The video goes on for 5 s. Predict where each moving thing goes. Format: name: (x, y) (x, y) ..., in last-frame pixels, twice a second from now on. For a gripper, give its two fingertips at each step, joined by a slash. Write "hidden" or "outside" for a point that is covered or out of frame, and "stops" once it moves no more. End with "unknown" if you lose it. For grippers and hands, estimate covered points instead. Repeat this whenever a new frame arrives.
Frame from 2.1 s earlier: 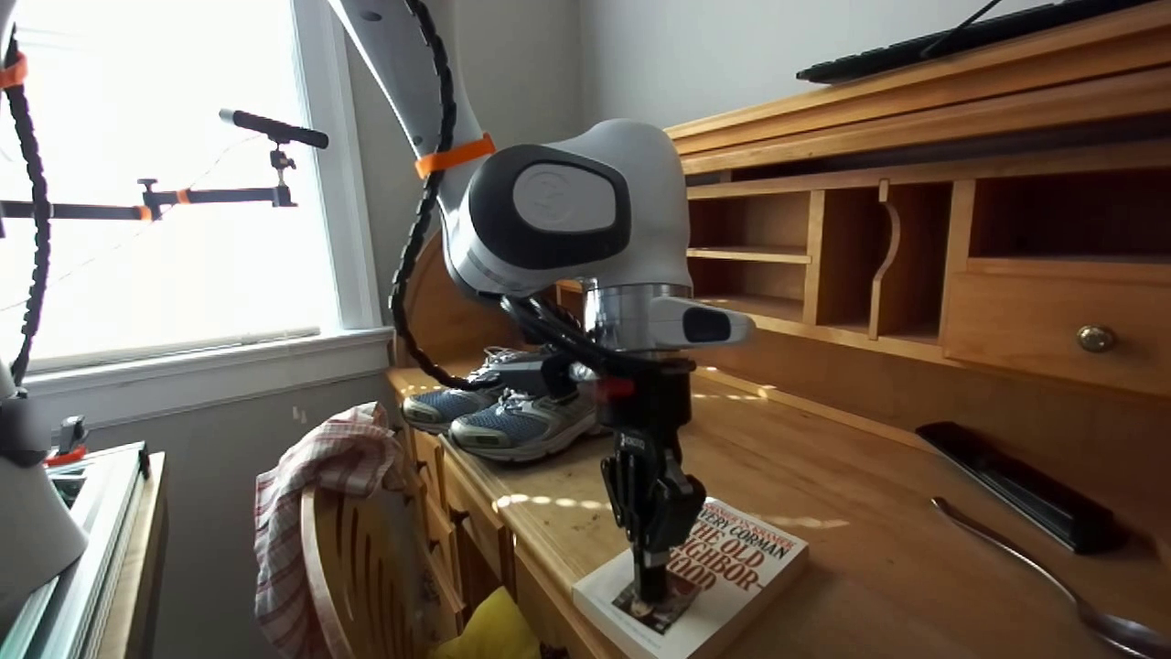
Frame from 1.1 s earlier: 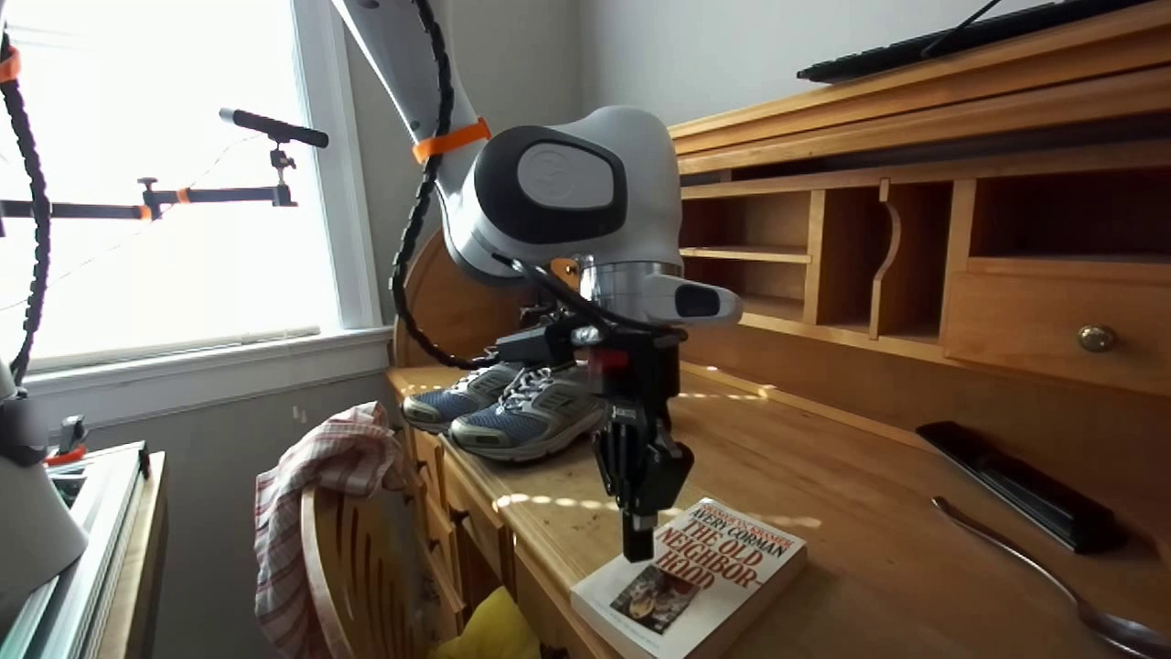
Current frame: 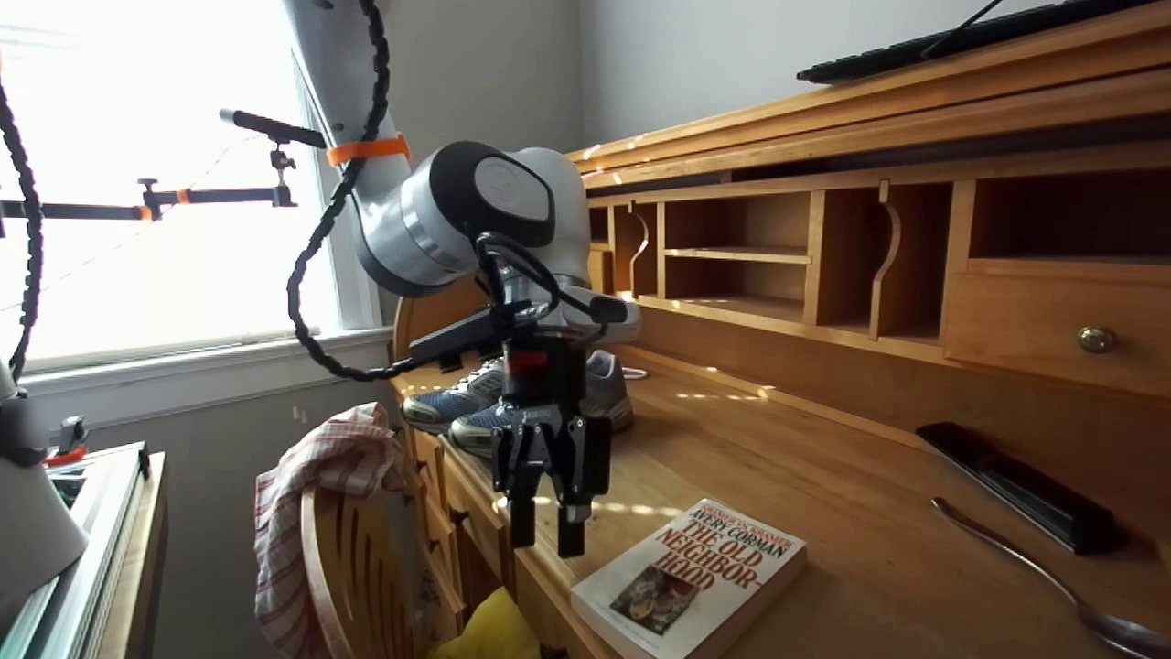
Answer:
gripper: (575, 555)/(529, 547) (609, 543)/(536, 561) (603, 545)/(541, 585) (594, 567)/(545, 611) (603, 596)/(560, 637) (624, 599)/(584, 641) (627, 643)/outside (633, 653)/outside (614, 625)/outside (606, 594)/(570, 640) (606, 593)/(570, 639)

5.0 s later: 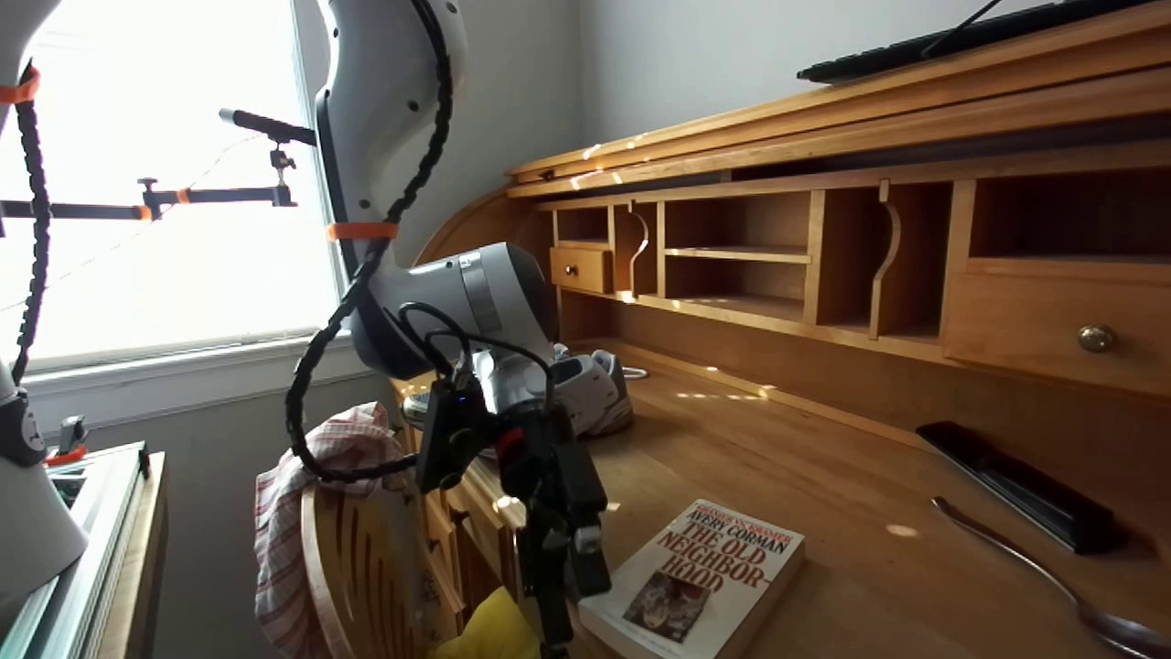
gripper: (606, 593)/(570, 639) (610, 580)/(574, 626) (628, 566)/(592, 613) (632, 581)/(596, 627) (636, 600)/(597, 633) (588, 584)/(571, 591) (624, 516)/(615, 519) (647, 559)/(647, 559) (667, 575)/(667, 575) (663, 598)/(663, 598) (659, 612)/(658, 612)

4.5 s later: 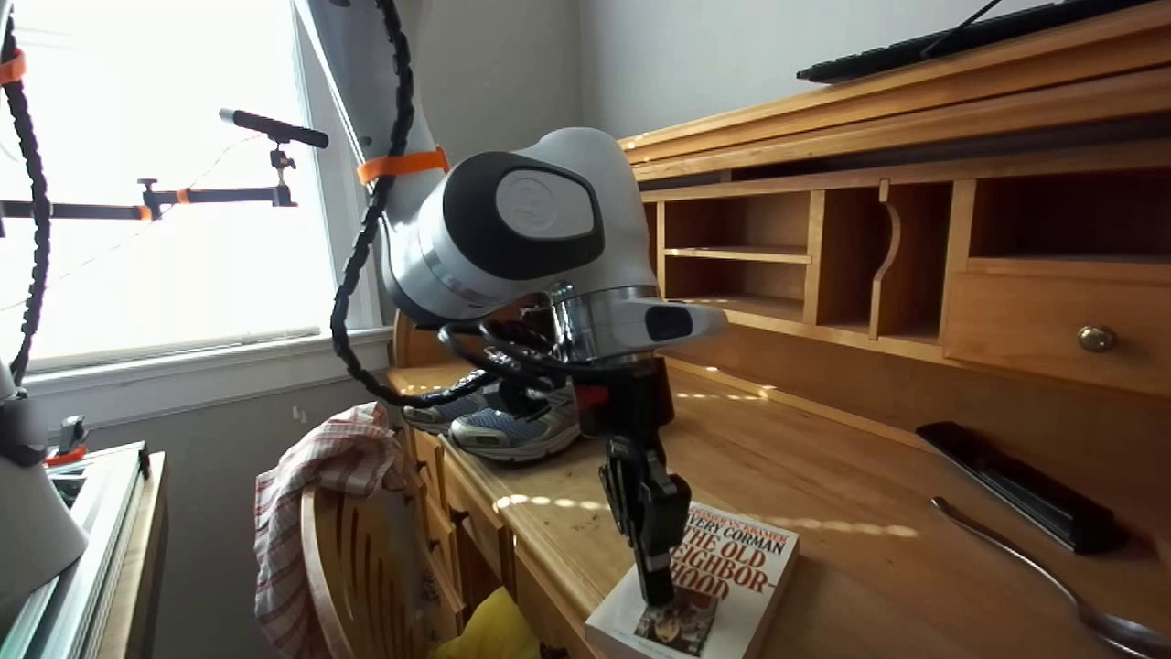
white paperback book: (697, 591) (689, 596) (680, 600) stops
gripper: (663, 599)/(663, 599) (659, 613)/(658, 613) (650, 612)/(649, 612) (584, 577)/(583, 576) (566, 572)/(549, 566) (590, 559)/(529, 567) (609, 562)/(541, 592) (587, 598)/(533, 631) (589, 625)/(541, 655) (624, 620)/(577, 653) (637, 654)/outside

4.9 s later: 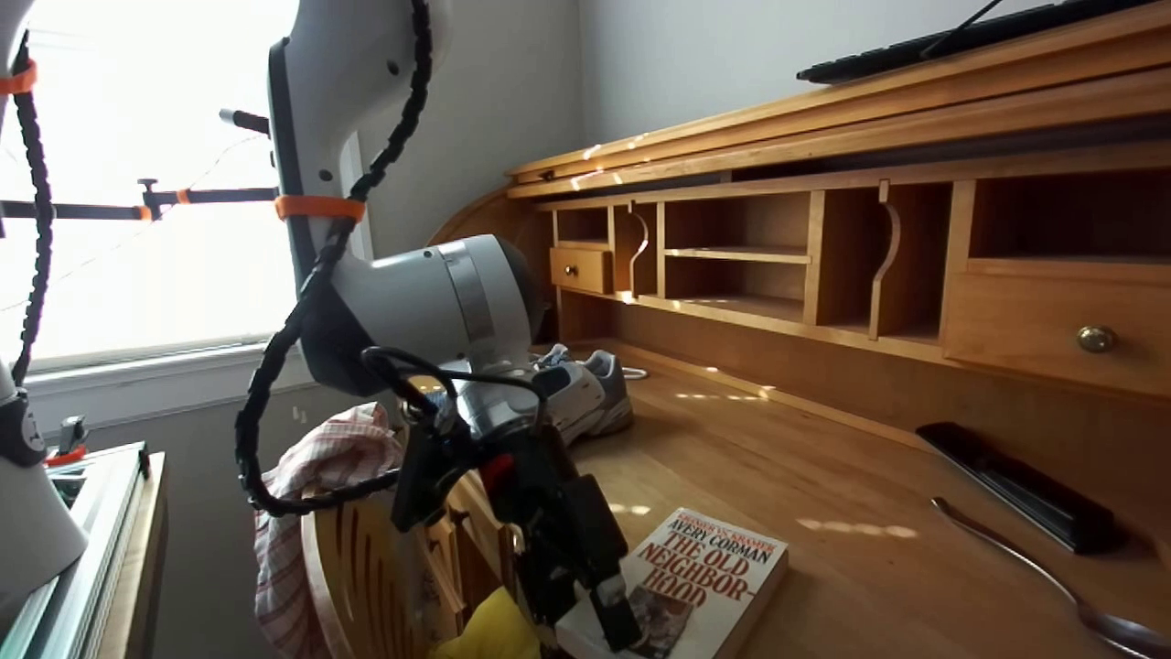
white paperback book: (675, 600) (679, 589) (682, 578) (672, 516) (674, 451) (690, 392) (708, 351) (724, 336) (719, 328) (713, 320) (706, 308)
gripper: (635, 640)/outside outside (643, 655)/outside (638, 568)/(627, 579) (658, 481)/(647, 493) (688, 422)/(678, 436) (717, 375)/(707, 389) (737, 351)/(727, 366) (743, 334)/(734, 349) (727, 328)/(718, 343) (708, 310)/(699, 326)

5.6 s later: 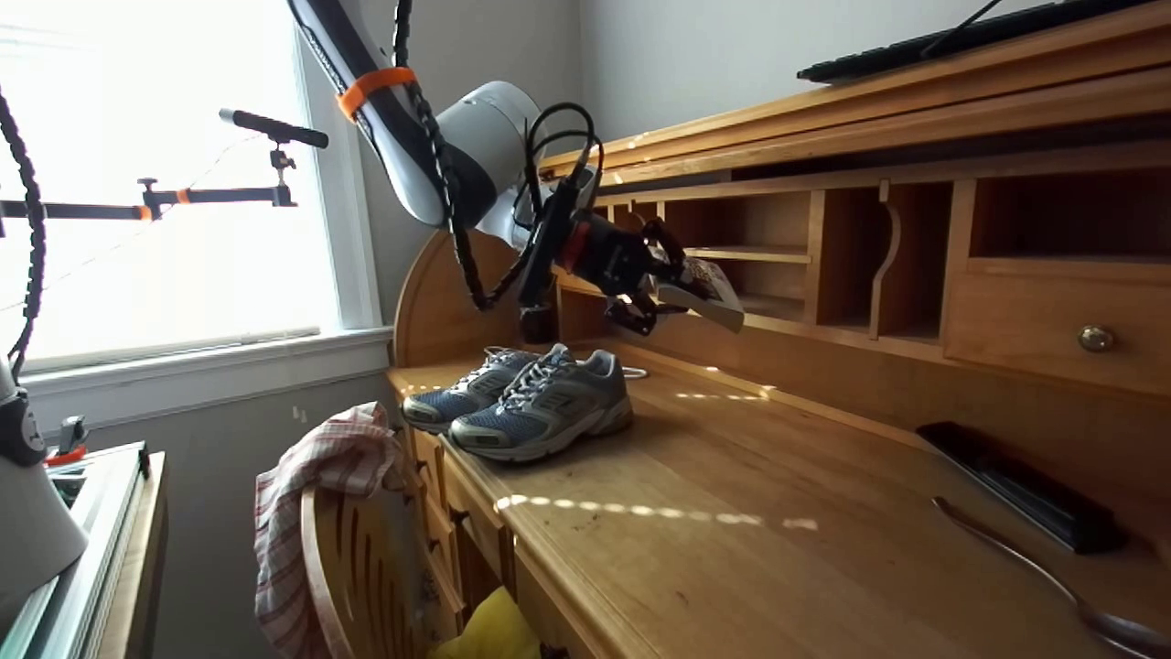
white paperback book: (697, 293) (715, 302) (732, 302) (738, 299) (744, 296) (749, 296) (750, 297) (750, 300) (747, 300) stops
gripper: (708, 297)/(699, 313) (727, 308)/(718, 324) (744, 308)/(735, 323) (754, 305)/(746, 320) (755, 297)/(748, 312) (760, 293)/(753, 308) (761, 288)/(754, 306) (763, 270)/(745, 315) (754, 295)/(744, 316) (750, 286)/(738, 311) (738, 286)/(730, 303)

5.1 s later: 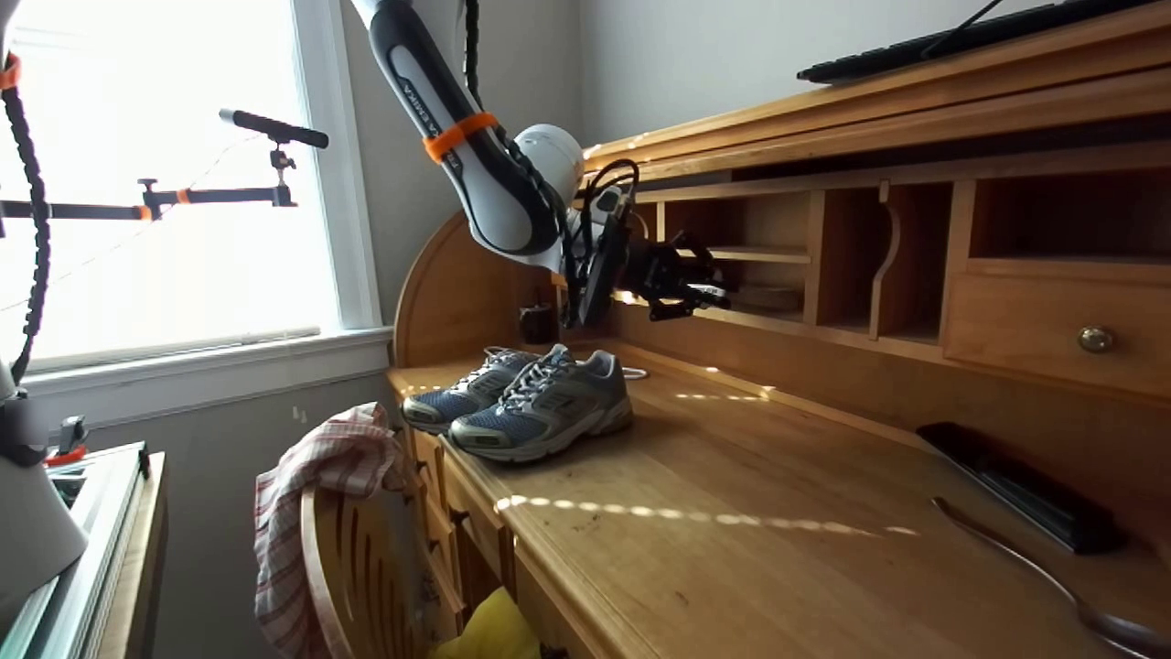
gripper: (736, 288)/(730, 302) (728, 273)/(714, 307) (715, 291)/(715, 291) (688, 313)/(688, 314) (672, 327)/(672, 328) (686, 321)/(685, 321) (710, 322)/(709, 322) (736, 300)/(735, 301) (750, 298)/(749, 298) (728, 292)/(727, 292) (735, 302)/(734, 303)

